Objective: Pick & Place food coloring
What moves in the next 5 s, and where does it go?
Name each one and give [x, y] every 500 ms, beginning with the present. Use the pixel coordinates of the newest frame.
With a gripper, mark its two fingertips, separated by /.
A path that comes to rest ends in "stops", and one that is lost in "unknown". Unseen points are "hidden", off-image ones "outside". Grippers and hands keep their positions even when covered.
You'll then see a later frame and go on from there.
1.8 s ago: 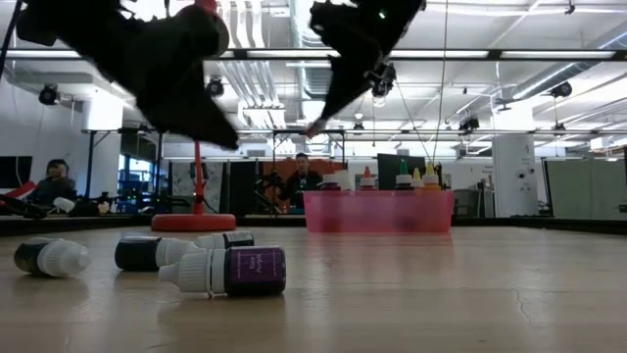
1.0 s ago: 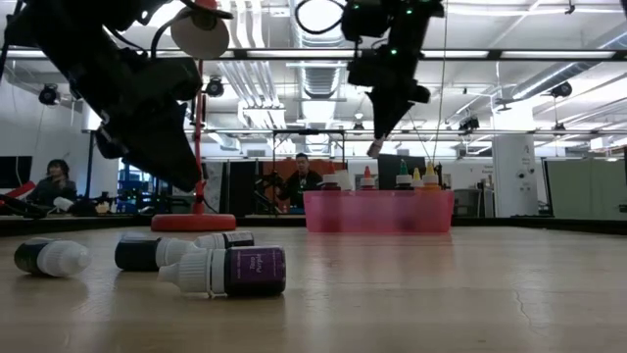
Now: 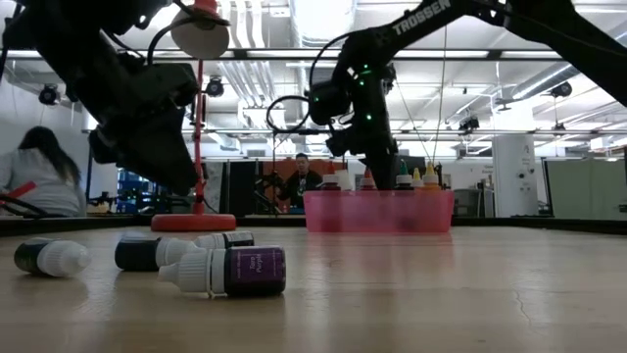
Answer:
robot's left gripper: [187, 189]/[196, 183] [183, 193]/[192, 188] [183, 193]/[192, 188] [184, 193]/[192, 188] [185, 192]/[193, 188] [185, 192]/[192, 188] [185, 192]/[192, 188] [193, 187]/[201, 181] [180, 183]/[182, 175] [91, 190]/[50, 181] [72, 272]/[10, 283]
robot's right gripper: [385, 195]/[386, 195] [386, 206]/[387, 205] [386, 205]/[388, 204] [385, 170]/[386, 170] [364, 93]/[364, 95] [365, 55]/[364, 59] [421, 110]/[412, 115] [393, 85]/[387, 91] [424, 72]/[419, 77] [462, 107]/[455, 110] [470, 110]/[462, 115]

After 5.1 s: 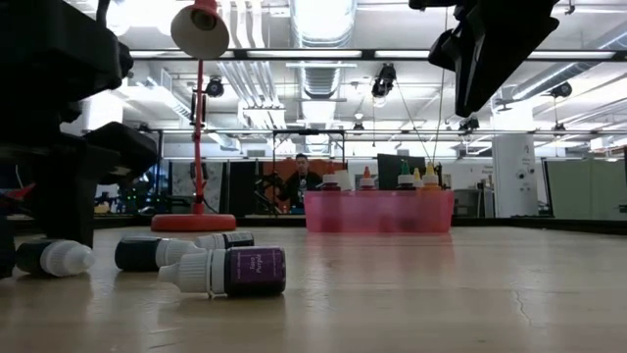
green food coloring bottle: [54, 258] [126, 188] [254, 80] [285, 54] [292, 54] [301, 43] [304, 40] [304, 41] [304, 40] [304, 43] [324, 67]
blue food coloring bottle: [157, 254] [149, 254] [140, 254] stops
robot's left gripper: [71, 289]/[10, 304] [112, 221]/[105, 222] [264, 84]/[263, 86] [287, 56]/[289, 58] [299, 45]/[301, 46] [299, 54]/[302, 54] [305, 45]/[308, 45] [305, 46]/[308, 45] [307, 42]/[309, 41] [305, 46]/[310, 43] [269, 79]/[283, 80]
robot's right gripper: [470, 111]/[463, 115] [434, 104]/[427, 108] [323, 39]/[325, 51] [297, 21]/[306, 48] [295, 35]/[304, 56] [307, 35]/[317, 58] [307, 25]/[316, 50] [311, 33]/[316, 48] [313, 36]/[315, 44] [312, 37]/[315, 44] [318, 59]/[321, 64]

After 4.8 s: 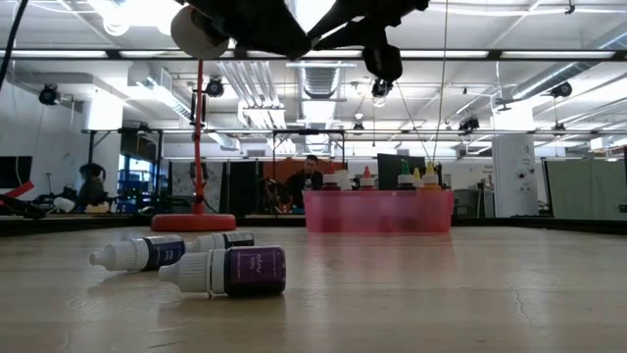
green food coloring bottle: [304, 44] [354, 102] [389, 160] [394, 174] hidden hidden hidden hidden hidden hidden hidden
robot's left gripper: [298, 52]/[308, 49] [234, 134]/[249, 129] [223, 145]/[237, 139] [217, 153]/[231, 146] [213, 158]/[228, 150] [213, 158]/[227, 151] [215, 157]/[228, 150] [218, 155]/[228, 149] [194, 176]/[195, 159] [129, 165]/[138, 133] [117, 233]/[136, 216]
robot's right gripper: [312, 41]/[314, 47] [371, 109]/[375, 111] [392, 153]/[394, 154] [396, 170]/[398, 170] [400, 190]/[402, 189] [399, 190]/[401, 190] [400, 190]/[403, 190] [392, 135]/[396, 136] [403, 45]/[406, 48] [449, 90]/[455, 93] [460, 96]/[464, 99]

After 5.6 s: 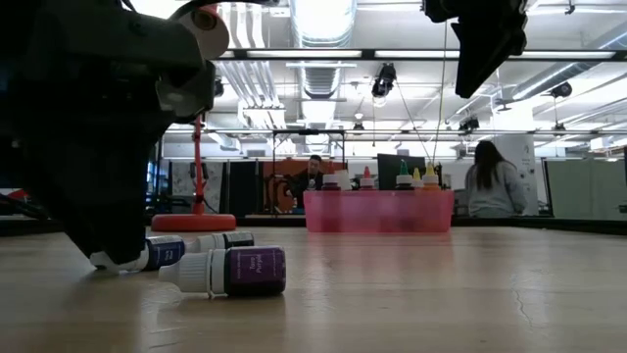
blue food coloring bottle: [140, 254] [97, 203] [63, 162] hidden hidden hidden hidden hidden hidden hidden hidden
black food coloring bottle: [221, 244] [230, 244] [236, 243] [236, 243] [236, 243] [236, 243] [236, 243] [236, 243] [236, 243] [236, 243] [223, 242]
robot's left gripper: [125, 260]/[145, 259] [149, 243]/[152, 243] [5, 178]/[6, 174] outside outside outside outside outside [236, 190]/[242, 185] [248, 231]/[259, 228] [228, 254]/[233, 255]
robot's right gripper: [460, 96]/[464, 98] [448, 90]/[450, 94] [414, 101]/[415, 105] [396, 91]/[398, 95] [393, 90]/[395, 95] [394, 91]/[395, 96] [397, 97]/[399, 101] [397, 97]/[398, 101] [424, 121]/[426, 124] [449, 134]/[451, 137] [447, 135]/[449, 138]

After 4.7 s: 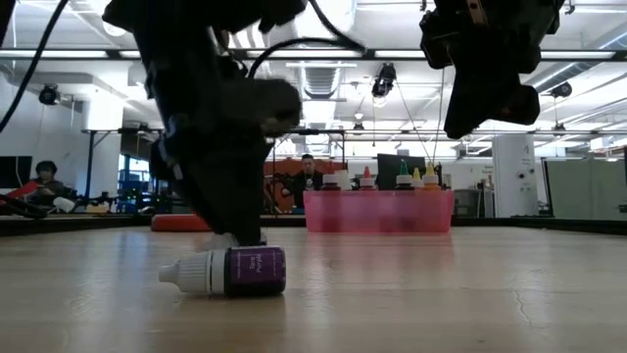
black food coloring bottle: [236, 243] [215, 241] [20, 197] hidden hidden hidden hidden hidden hidden hidden hidden
robot's left gripper: [242, 247]/[252, 246] [211, 251]/[213, 251] [15, 209]/[12, 207] outside outside outside [237, 197]/[227, 187] [262, 143]/[244, 125] [267, 143]/[246, 124] [279, 192]/[276, 177] [243, 257]/[240, 267]
robot's right gripper: [449, 134]/[451, 137] [447, 135]/[449, 138] [448, 135]/[450, 138] [448, 135]/[449, 138] [448, 135]/[449, 138] [453, 139]/[455, 142] [486, 152]/[487, 154] [505, 109]/[505, 111] [570, 121]/[568, 121] [531, 90]/[530, 90] [522, 89]/[522, 89]

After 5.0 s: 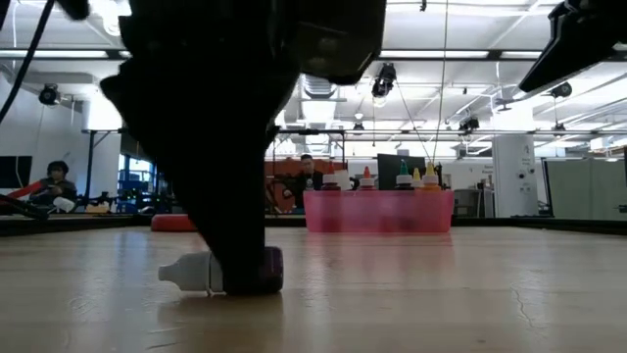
purple food coloring bottle: [224, 271] [206, 270] [135, 244] [65, 218] hidden hidden [5, 227] [16, 227] stops
robot's left gripper: [243, 257]/[240, 267] [218, 275]/[210, 290] [218, 288]/[218, 299] [45, 219]/[41, 219] outside outside outside [136, 244]/[138, 249] [109, 119]/[134, 117] outside/[21, 130] outside
robot's right gripper: [522, 89]/[522, 89] [516, 94]/[516, 93] [515, 95]/[515, 94] [532, 119]/[531, 118] [558, 146]/[558, 146] [569, 149]/[568, 149] [562, 147]/[561, 148] [556, 146]/[555, 146] [539, 144]/[538, 144] [519, 143]/[517, 143] [520, 143]/[519, 144]

